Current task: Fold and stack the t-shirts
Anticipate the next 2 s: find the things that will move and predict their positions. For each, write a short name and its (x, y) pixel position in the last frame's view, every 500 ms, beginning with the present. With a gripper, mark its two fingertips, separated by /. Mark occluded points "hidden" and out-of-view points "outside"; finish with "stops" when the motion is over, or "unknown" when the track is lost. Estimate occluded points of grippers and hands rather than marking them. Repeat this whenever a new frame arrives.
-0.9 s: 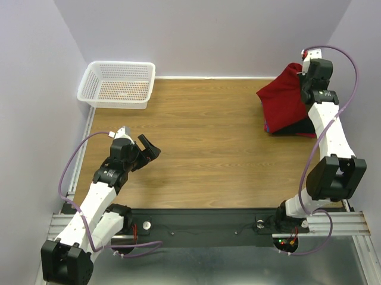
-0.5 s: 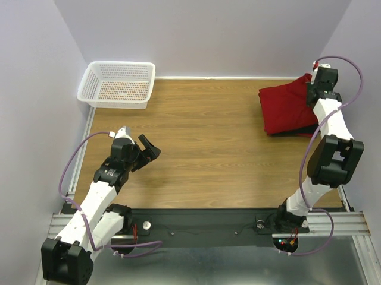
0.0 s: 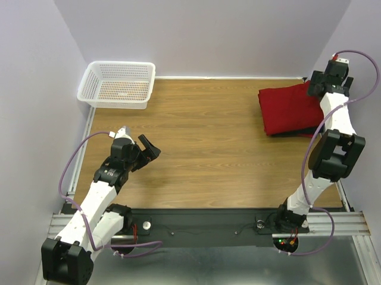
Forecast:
robot's left gripper: (144, 160)/(159, 150) (144, 160)/(159, 150) (144, 160)/(159, 150) (143, 159)/(158, 150) (139, 153)/(155, 144)
robot's right gripper: (317, 93)/(339, 98) (301, 79)/(320, 87) (306, 108)/(318, 122) (313, 91)/(327, 104) (282, 136)/(297, 149)

